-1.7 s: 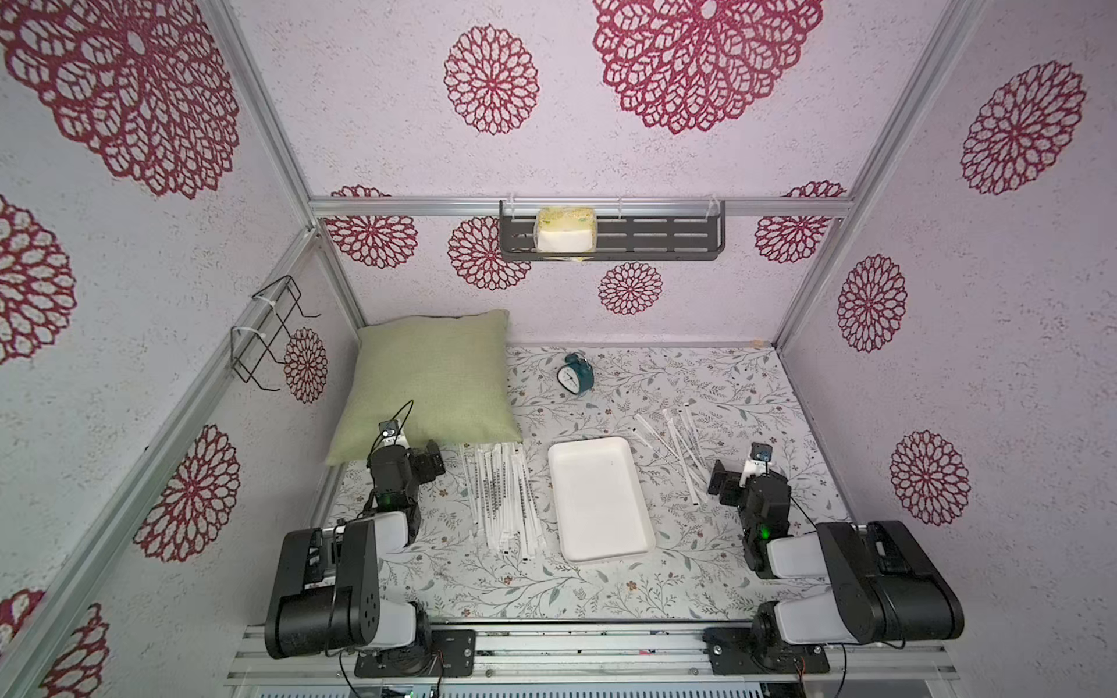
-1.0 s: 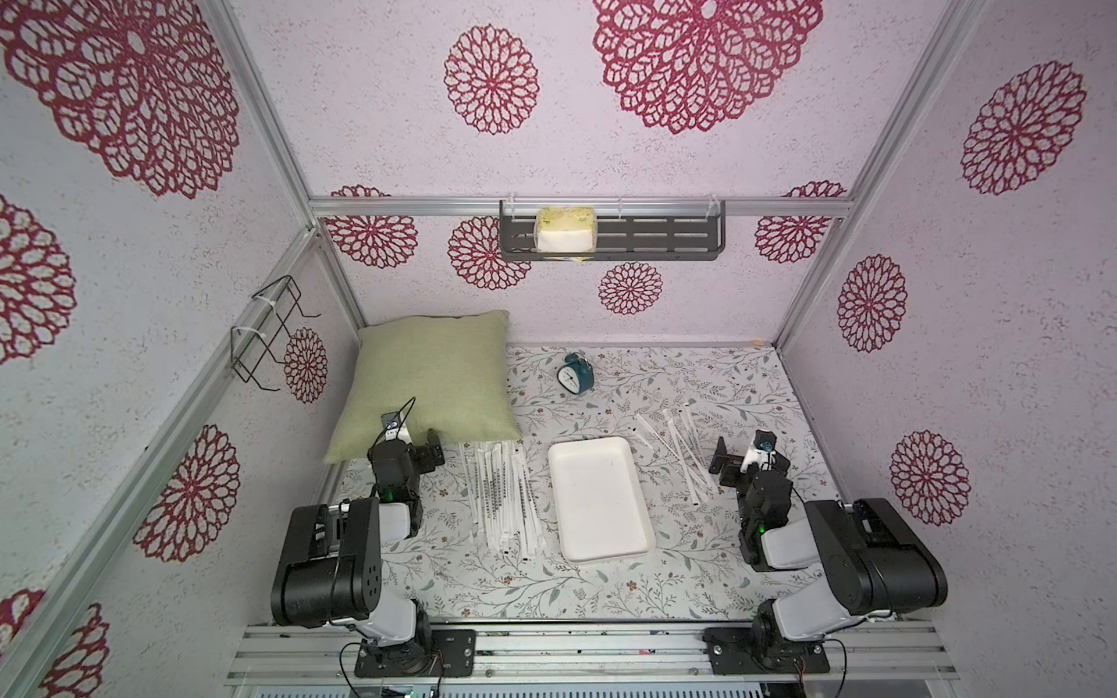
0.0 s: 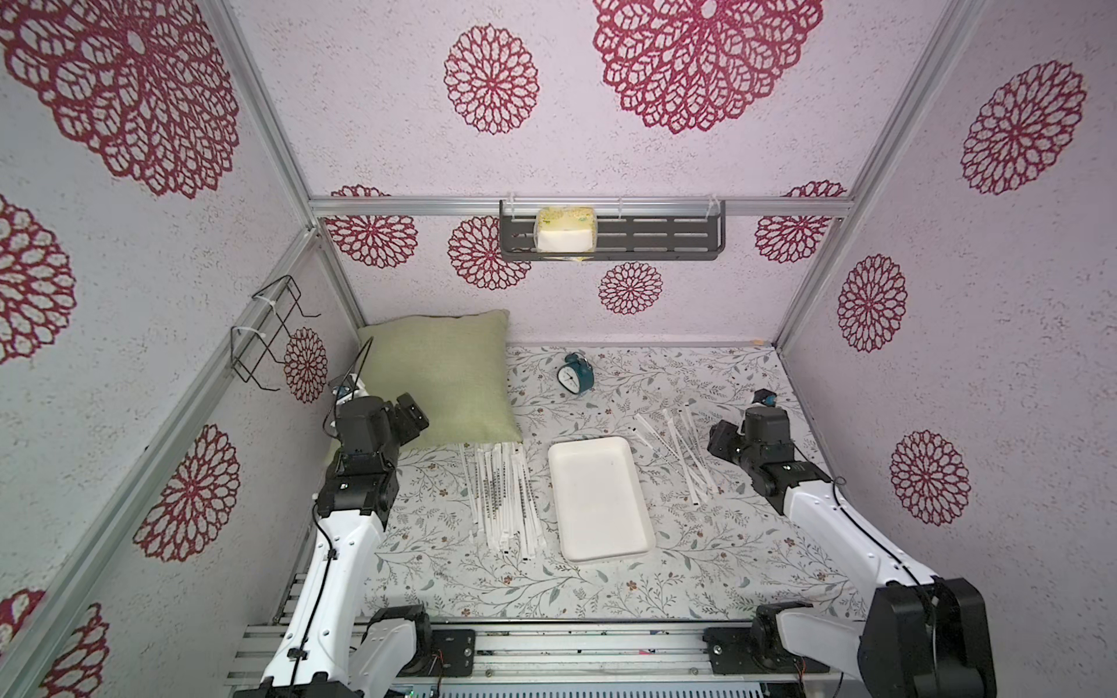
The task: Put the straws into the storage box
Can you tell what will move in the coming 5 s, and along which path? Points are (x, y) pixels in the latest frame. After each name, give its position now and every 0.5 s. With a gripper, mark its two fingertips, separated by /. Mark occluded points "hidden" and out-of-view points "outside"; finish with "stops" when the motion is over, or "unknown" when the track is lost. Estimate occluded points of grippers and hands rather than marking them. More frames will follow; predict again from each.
white wrapped straw: (681, 457) (679, 457) (678, 456) (663, 455) (613, 477) (566, 510) (560, 504) stops
robot's left gripper: (370, 420)/(410, 397) (500, 443)/(532, 434) (519, 448)/(548, 439) (520, 451)/(547, 442) (514, 465)/(533, 455) (504, 466)/(524, 457) (506, 469)/(525, 459) (512, 456)/(536, 446) (533, 460)/(564, 454) (534, 462)/(565, 456) (527, 469)/(555, 461)
robot's right gripper: (711, 430)/(731, 439) (682, 455)/(693, 459) (678, 464)/(687, 466) (675, 465)/(678, 465) (584, 478)/(587, 478) (568, 520)/(570, 520) (559, 514)/(565, 515) (583, 480)/(595, 483) (655, 463)/(666, 463) (657, 454)/(667, 454) (655, 461)/(658, 461)

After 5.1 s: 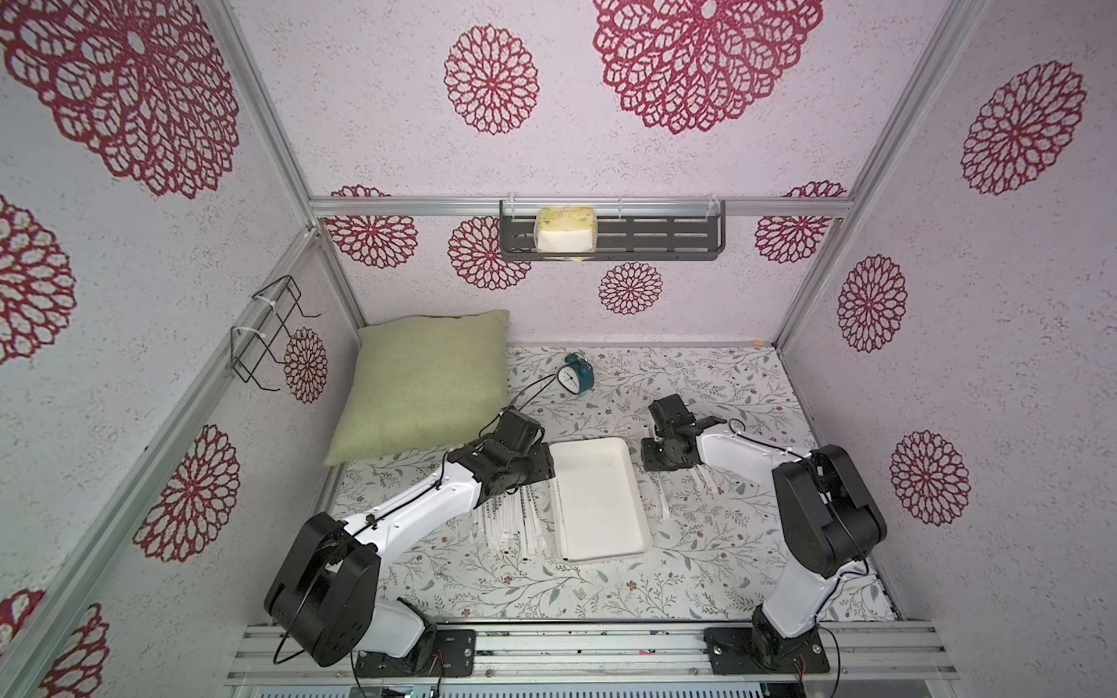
white wrapped straw: (658, 468) (574, 496) (567, 506) stops
white wrapped straw: (688, 450) (688, 450) (688, 450) (688, 450) (688, 450) (687, 451) (685, 451) (683, 449) (680, 447) (648, 456) (595, 483)
robot's left gripper: (524, 469)/(551, 461) (515, 480)/(539, 471) (515, 480)/(539, 471) (515, 481)/(539, 471) (509, 478)/(534, 469) (542, 459)/(579, 457) (554, 467)/(590, 466) (550, 470)/(585, 466) (548, 473)/(583, 469) (532, 475)/(565, 467) (515, 485)/(546, 473)
robot's right gripper: (650, 461)/(653, 461) (571, 484)/(573, 484) (567, 506)/(568, 506) (562, 504)/(566, 504) (566, 500)/(575, 501) (670, 440)/(683, 443) (676, 453)/(687, 455) (675, 440)/(685, 441) (674, 442)/(681, 442) (646, 465)/(648, 465) (596, 489)/(597, 489)

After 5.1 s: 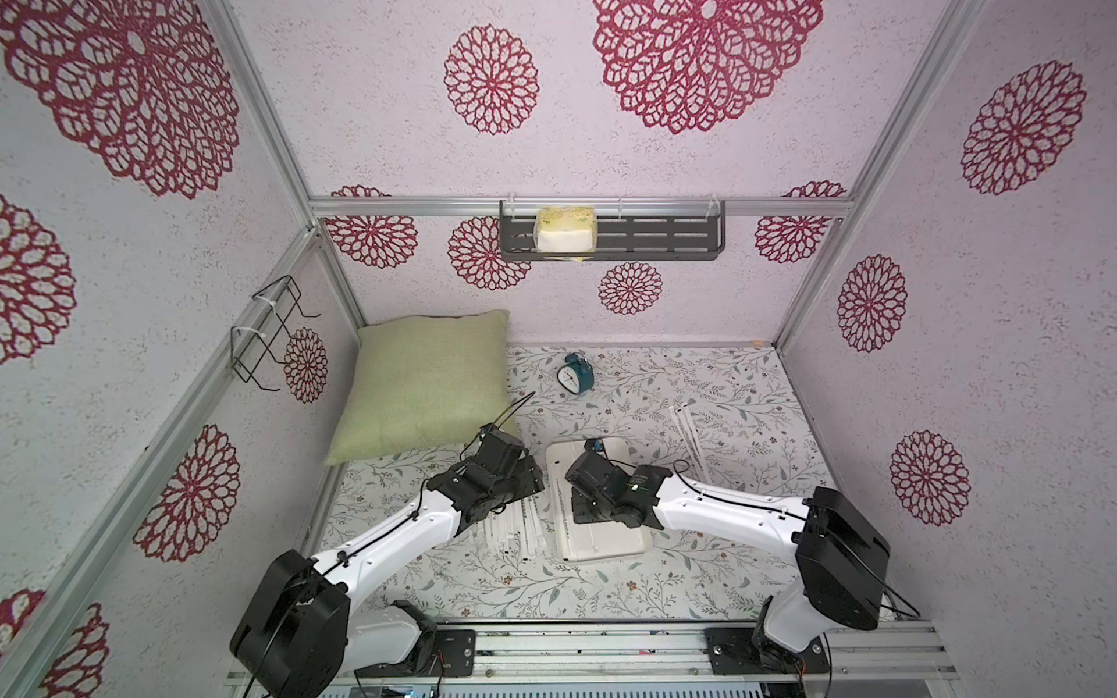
robot's left gripper: (510, 484)/(540, 472) (497, 487)/(526, 473) (483, 485)/(507, 472) (453, 491)/(472, 477) (463, 490)/(484, 477) (464, 491)/(485, 478) (447, 492)/(469, 478) (457, 483)/(473, 474) (464, 487)/(470, 484) (455, 509)/(456, 508) (441, 479)/(443, 479)
robot's right gripper: (584, 503)/(586, 503) (574, 520)/(575, 520) (570, 518)/(577, 517) (566, 484)/(579, 485) (579, 516)/(586, 516) (574, 521)/(578, 521) (576, 507)/(582, 506) (580, 499)/(587, 499) (582, 496)/(588, 495) (583, 495)/(589, 495) (582, 487)/(588, 487)

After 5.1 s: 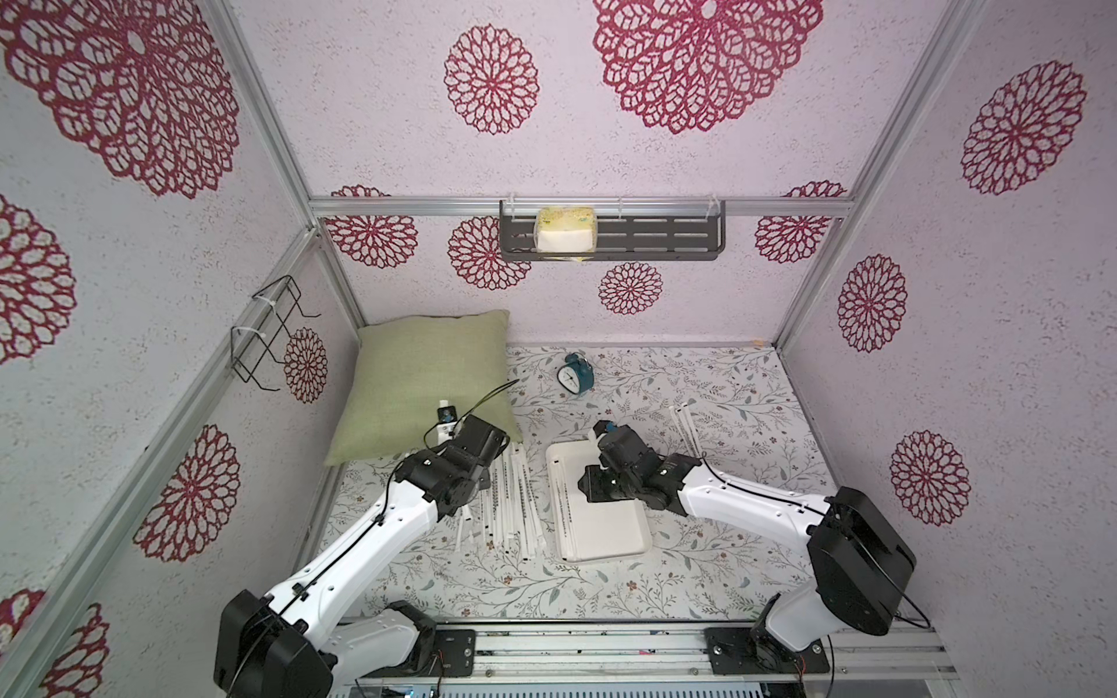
white wrapped straw: (478, 475) (576, 421) (599, 424) (591, 452) (582, 480) (578, 504) stops
robot's left gripper: (456, 470)/(459, 469) (576, 430)/(578, 430) (599, 433)/(600, 433) (599, 437)/(601, 436) (562, 464)/(575, 458) (463, 477)/(493, 462) (460, 487)/(490, 473) (455, 493)/(483, 477) (444, 501)/(472, 484) (448, 507)/(467, 498) (458, 496)/(469, 493)
robot's right gripper: (579, 485)/(585, 485) (600, 444)/(607, 446) (596, 419)/(604, 420) (597, 416)/(600, 416) (599, 437)/(602, 438) (577, 498)/(581, 498) (574, 496)/(578, 496) (570, 496)/(579, 497) (569, 495)/(579, 497) (576, 473)/(590, 476) (583, 479)/(597, 482)

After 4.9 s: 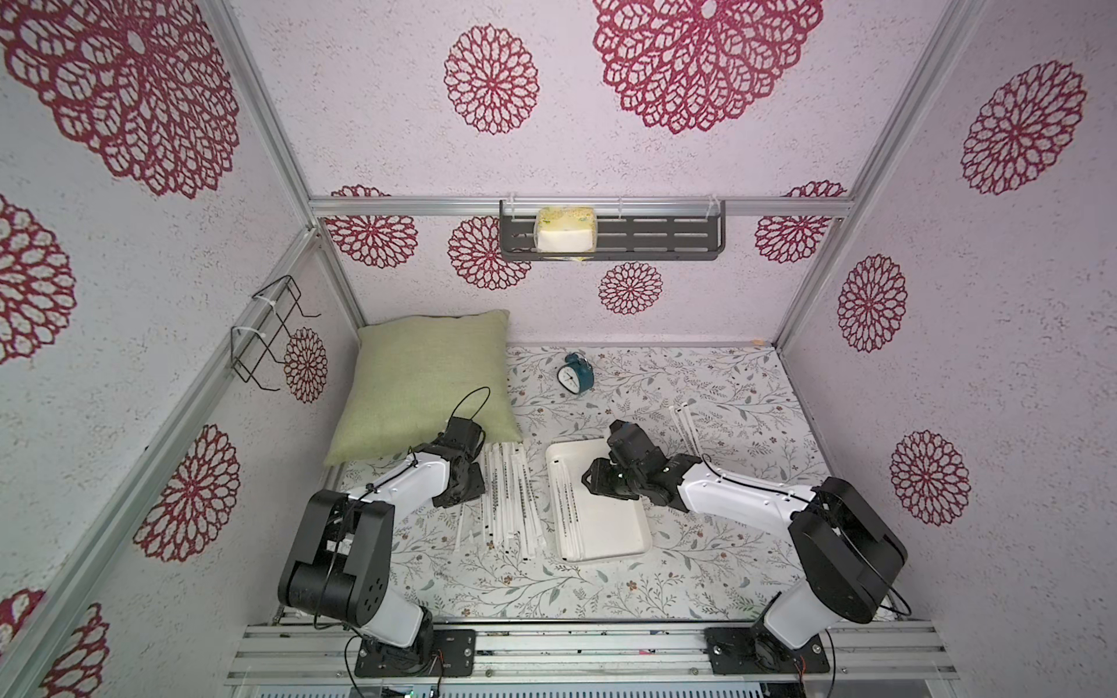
white wrapped straw: (463, 504) (472, 509) (477, 515) (569, 475) (580, 488) (581, 498) stops
white wrapped straw: (693, 450) (693, 450) (693, 450) (693, 450) (693, 450) (693, 450) (693, 450) (693, 450) (693, 450) (693, 450) (665, 476)
white wrapped straw: (691, 448) (691, 448) (691, 448) (691, 448) (691, 448) (691, 448) (691, 448) (691, 448) (691, 448) (691, 448) (656, 464)
robot's left gripper: (456, 496)/(469, 492) (466, 503)/(469, 502) (468, 505)/(471, 505) (572, 462)/(574, 462) (584, 481)/(587, 481) (578, 492)/(582, 492) (575, 493)/(584, 493) (570, 468)/(589, 467) (459, 447)/(504, 432) (470, 454)/(509, 438) (478, 458)/(515, 441)
robot's right gripper: (583, 479)/(597, 482) (587, 479)/(601, 482) (594, 474)/(607, 477) (642, 441)/(655, 447) (650, 459)/(662, 464) (650, 461)/(662, 467) (648, 460)/(660, 466) (655, 457)/(667, 462) (691, 450)/(705, 454) (683, 438)/(697, 441) (654, 465)/(670, 468)

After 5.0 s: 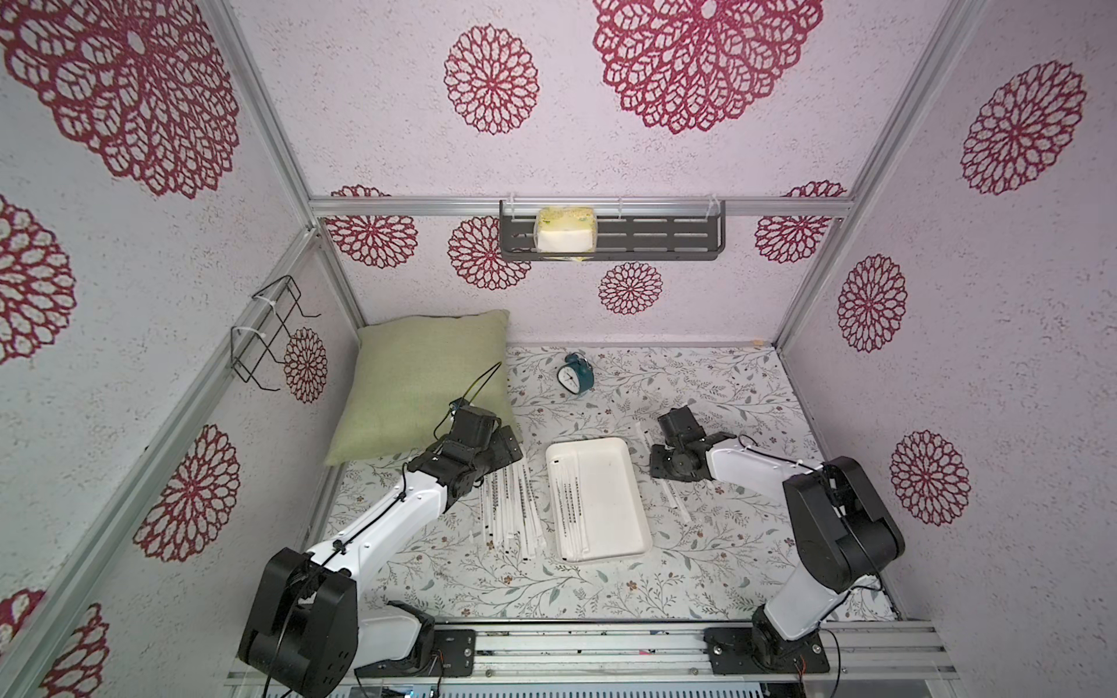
white wrapped straw: (665, 476) (665, 478) (664, 477) (656, 468) (613, 488) (590, 500) stops
white wrapped straw: (656, 464) (655, 464) (653, 464) (651, 464) (651, 464) (651, 464) (651, 464) (651, 464) (651, 464) (651, 464) (625, 477)
robot's left gripper: (478, 458)/(515, 441) (489, 462)/(526, 447) (495, 458)/(532, 444) (491, 460)/(529, 446) (488, 476)/(525, 461) (493, 478)/(530, 464) (495, 481)/(532, 467) (496, 476)/(534, 462) (520, 447)/(559, 441) (525, 459)/(564, 453) (513, 470)/(552, 462)
robot's right gripper: (654, 465)/(670, 468) (667, 456)/(679, 458) (661, 468)/(670, 469) (659, 462)/(663, 462) (585, 473)/(589, 473) (588, 496)/(592, 497) (585, 495)/(590, 495) (584, 492)/(595, 493) (650, 453)/(663, 456) (649, 473)/(662, 474) (654, 470)/(658, 470)

